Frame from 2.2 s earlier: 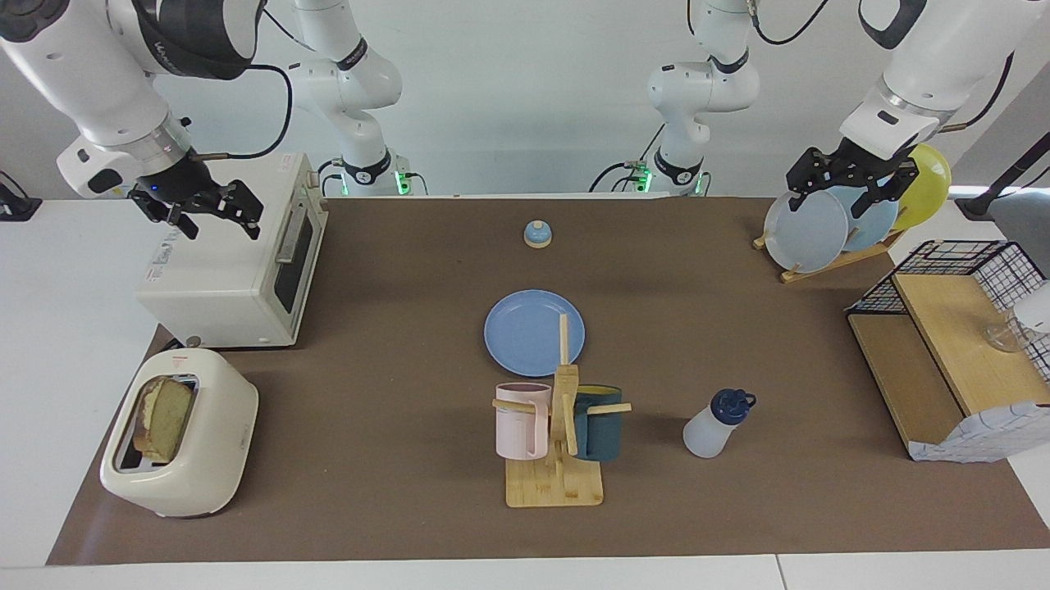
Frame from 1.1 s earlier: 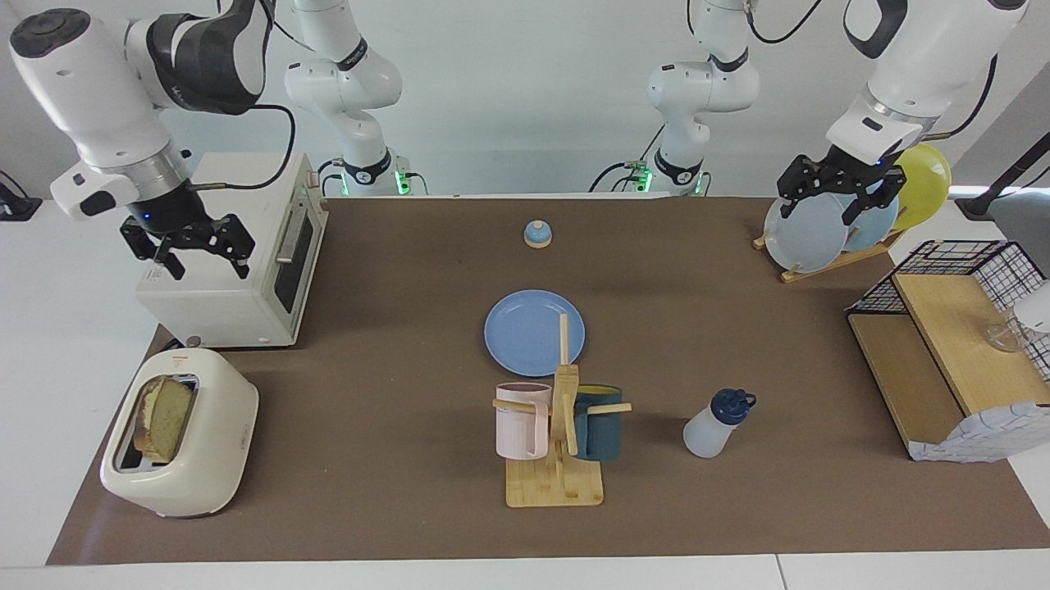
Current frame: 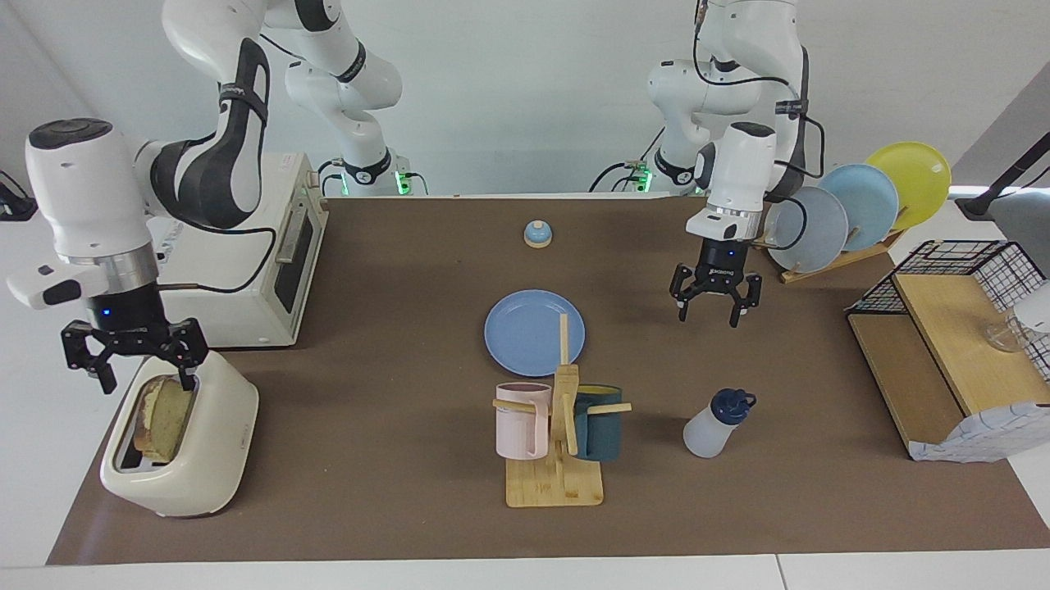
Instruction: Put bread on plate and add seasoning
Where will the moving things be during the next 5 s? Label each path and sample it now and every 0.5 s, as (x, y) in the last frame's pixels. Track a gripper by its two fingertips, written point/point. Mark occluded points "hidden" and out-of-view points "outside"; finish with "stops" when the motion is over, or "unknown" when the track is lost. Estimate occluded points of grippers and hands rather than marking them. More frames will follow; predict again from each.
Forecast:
slice of bread: (164, 421) (161, 423) (159, 400) (288, 343) (430, 295) (509, 300) (533, 325) (546, 321) (539, 321) (527, 326) (520, 331)
robot's left gripper: (686, 323)/(733, 328) (678, 351)/(723, 355) (673, 374)/(718, 375) (659, 385)/(704, 381) (672, 409)/(719, 403) (696, 426)/(744, 418) (690, 434)/(740, 428) (691, 437)/(741, 431) (685, 440)/(734, 435) (691, 444)/(729, 439) (699, 447)/(728, 443)
robot's right gripper: (113, 392)/(185, 389) (140, 405)/(170, 404) (152, 373)/(160, 372) (225, 284)/(231, 283) (424, 278)/(429, 277) (508, 274)/(513, 274) (530, 307)/(534, 306) (540, 302)/(544, 301) (526, 303)/(529, 303) (496, 311)/(525, 306) (477, 307)/(522, 301)

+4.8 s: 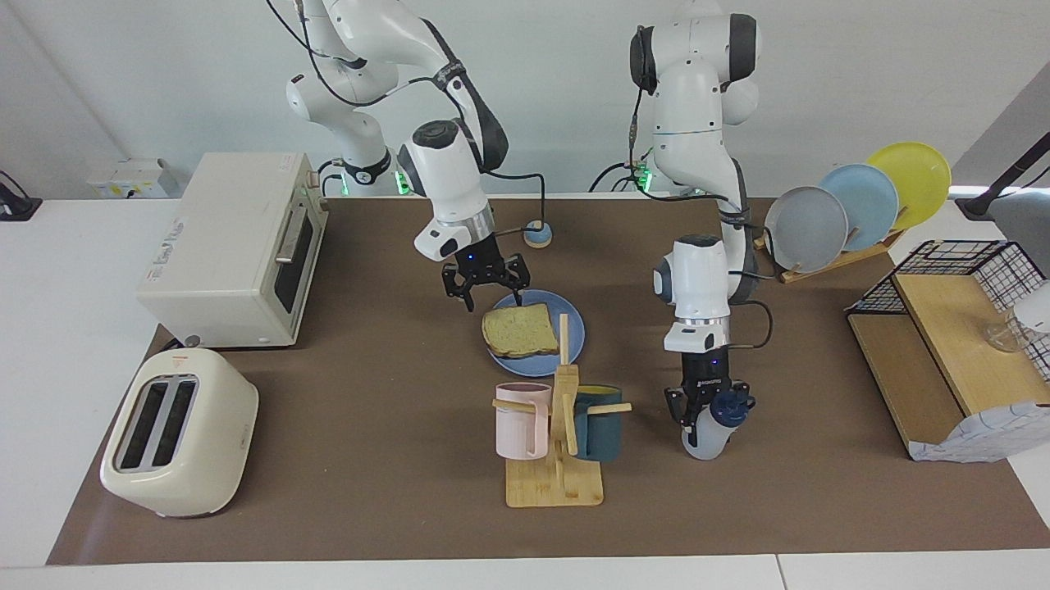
squeeze bottle with blue cap: (715, 424) (727, 426) (744, 391) (720, 315) (670, 259) (643, 242) (640, 234) (634, 231) stops
robot's left gripper: (697, 446)/(725, 442) (710, 448)/(735, 444) (720, 405)/(749, 408) (699, 322)/(726, 335) (662, 261)/(678, 280) (648, 246)/(657, 266) (642, 238)/(649, 258) (635, 235)/(641, 255) stops
robot's right gripper: (475, 310)/(519, 305) (477, 295)/(525, 289) (495, 261)/(542, 254) (512, 236)/(558, 230) (547, 212)/(591, 209) (556, 196)/(591, 191) (573, 208)/(589, 205) (588, 214)/(604, 212) (593, 210)/(608, 208) stops

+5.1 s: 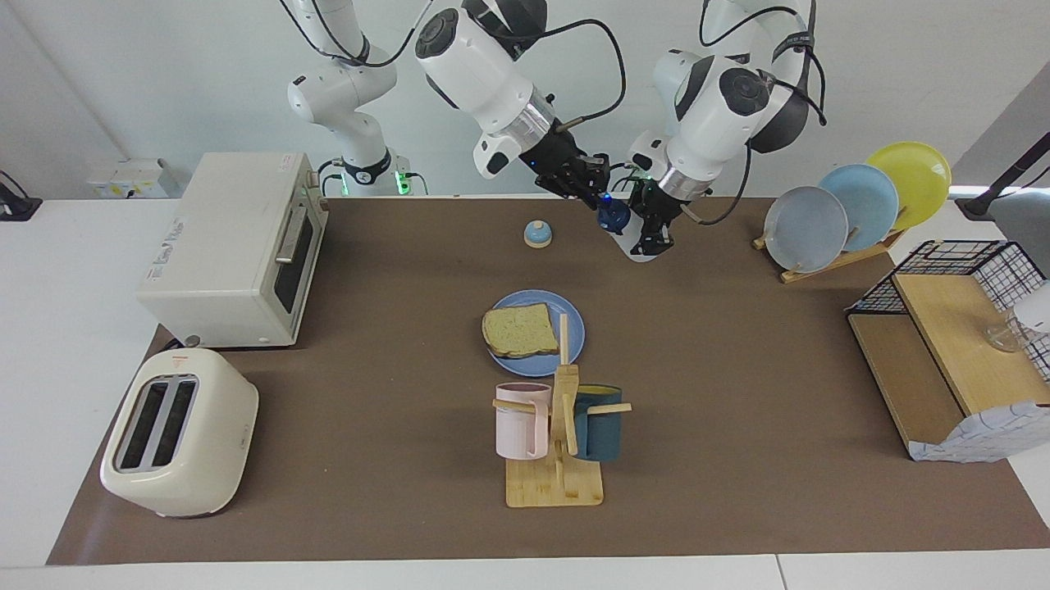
squeeze bottle with blue cap: (632, 229) (630, 230) (628, 231) (627, 231) (626, 232) (629, 236) (626, 243) (608, 250) (605, 259) (610, 270) (614, 279)
robot's left gripper: (629, 233)/(636, 254) (630, 234)/(637, 254) (627, 234)/(635, 254) (625, 233)/(632, 253) (627, 234)/(634, 254) (634, 238)/(643, 258) (634, 244)/(646, 262) (619, 247)/(628, 264) (622, 259)/(629, 274) (632, 266)/(638, 281) (636, 270)/(640, 284)
robot's right gripper: (597, 207)/(609, 205) (600, 206)/(607, 206) (594, 209)/(599, 209) (585, 212)/(589, 212) (559, 221)/(578, 222) (378, 256)/(428, 255) (235, 224)/(297, 228) (229, 227)/(289, 231) (236, 233)/(295, 235) (236, 223)/(295, 224) (226, 228)/(285, 230)

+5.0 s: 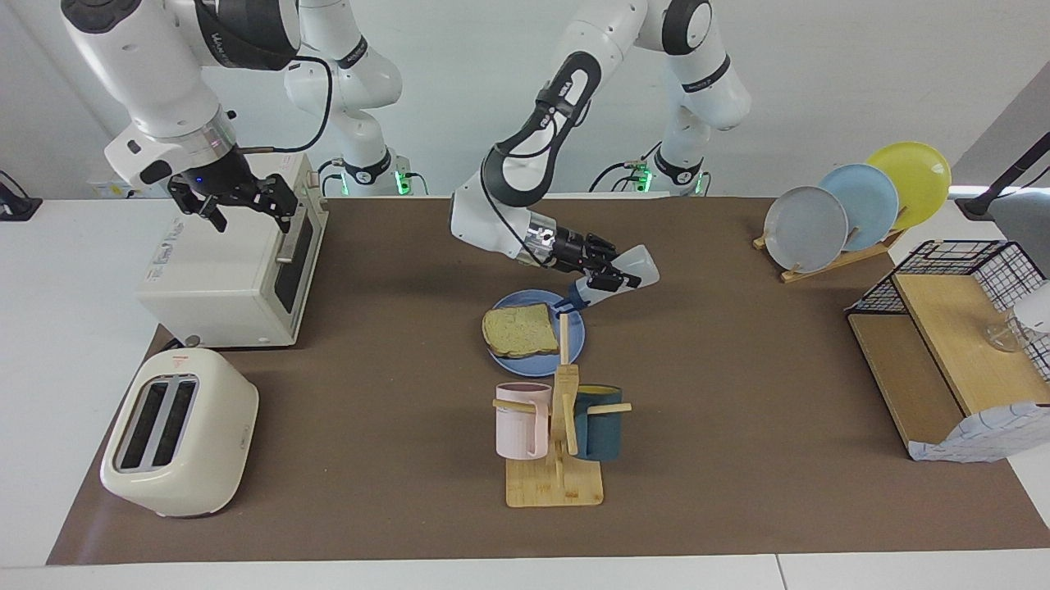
squeeze bottle with blue cap: (614, 279) (612, 285) (591, 271) (619, 294) (586, 280) (608, 294) (603, 293) (607, 287) (641, 283) (683, 280) (712, 303)
robot's left gripper: (636, 270)/(640, 285) (634, 276)/(636, 290) (613, 264)/(613, 277) (642, 285)/(643, 300) (609, 273)/(606, 286) (631, 285)/(630, 299) (630, 288)/(628, 302) (631, 286)/(632, 300) (654, 270)/(666, 283) (688, 279)/(713, 288) (696, 315)/(726, 321)

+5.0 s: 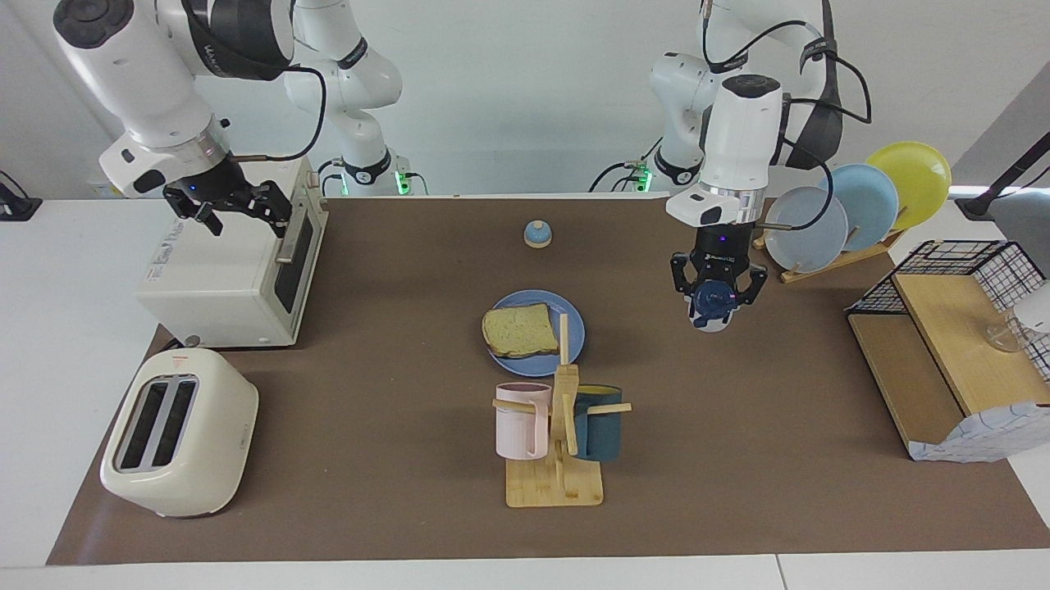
squeeze bottle with blue cap: (712, 303) (709, 329) (699, 367) (698, 395) (714, 402) stops
robot's left gripper: (696, 315)/(726, 321) (688, 344)/(716, 348) (679, 382)/(706, 386) (682, 415)/(709, 418) (704, 419)/(729, 422) (698, 416)/(731, 420) (689, 409)/(739, 414) (691, 396)/(740, 401) (640, 339)/(685, 348) (623, 302)/(671, 304) (689, 249)/(744, 252)

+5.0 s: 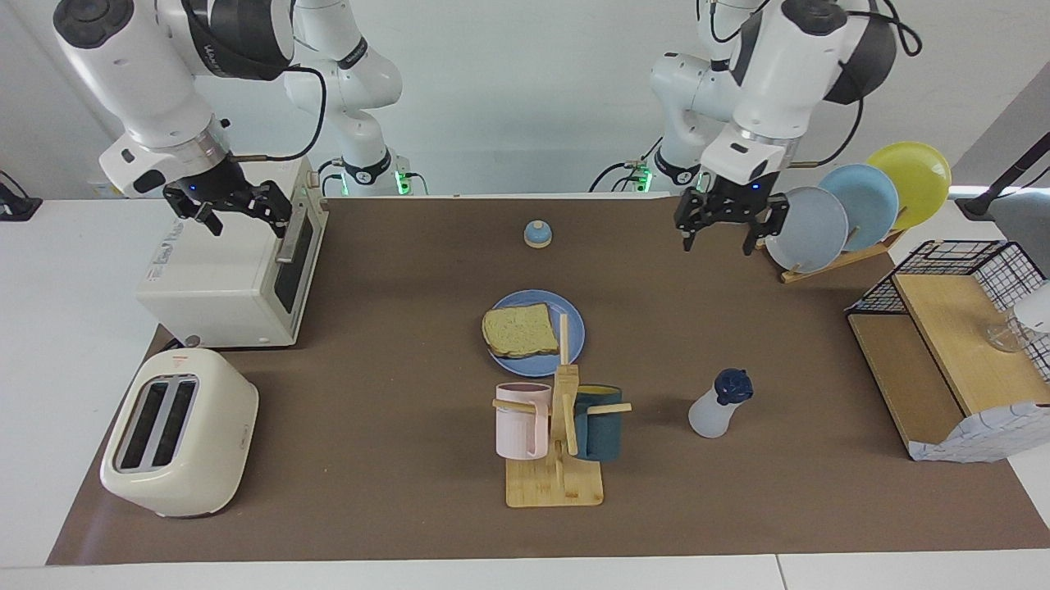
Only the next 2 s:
robot's left gripper: (690, 248)/(746, 252) (807, 219)/(865, 228) (815, 218)/(874, 227) (803, 215)/(862, 218) (803, 210)/(861, 214)

